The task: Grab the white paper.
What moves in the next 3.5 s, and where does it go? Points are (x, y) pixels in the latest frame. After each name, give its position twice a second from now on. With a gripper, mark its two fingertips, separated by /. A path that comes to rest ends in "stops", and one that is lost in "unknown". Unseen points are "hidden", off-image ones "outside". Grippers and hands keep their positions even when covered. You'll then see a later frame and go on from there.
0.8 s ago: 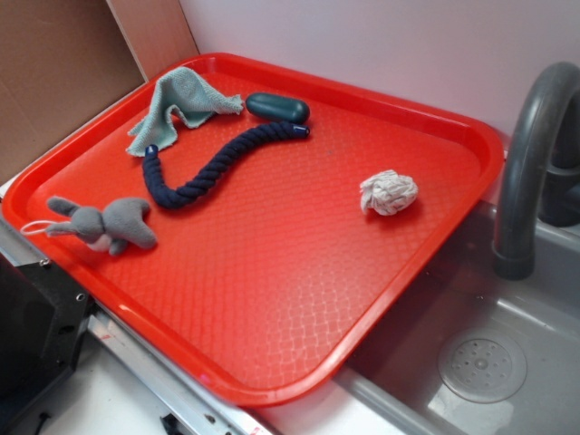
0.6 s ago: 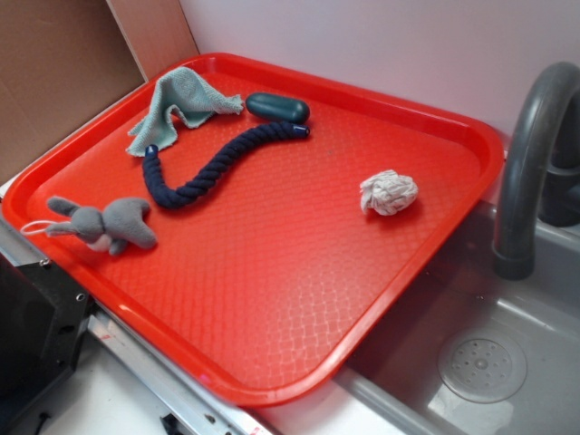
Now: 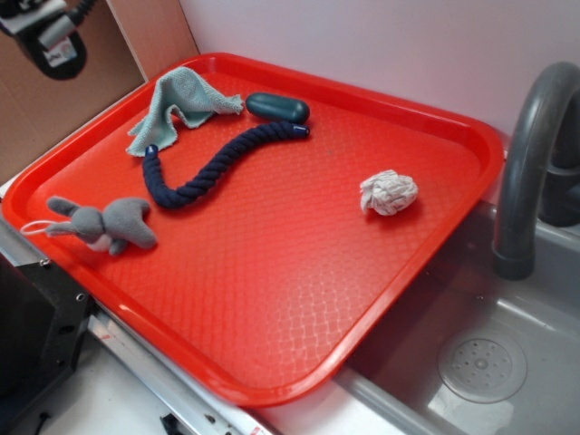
crumpled white paper: (389, 192) (389, 192) (389, 192) (389, 192) (401, 184) (326, 139) (251, 95) (176, 51)
black robot gripper: (67, 74)/(43, 14) (156, 87)/(132, 27) (286, 134)/(257, 73) (369, 188)/(348, 127) (397, 237)/(386, 169) (322, 195)/(311, 128) (247, 152)/(237, 87) (173, 110)/(162, 46)

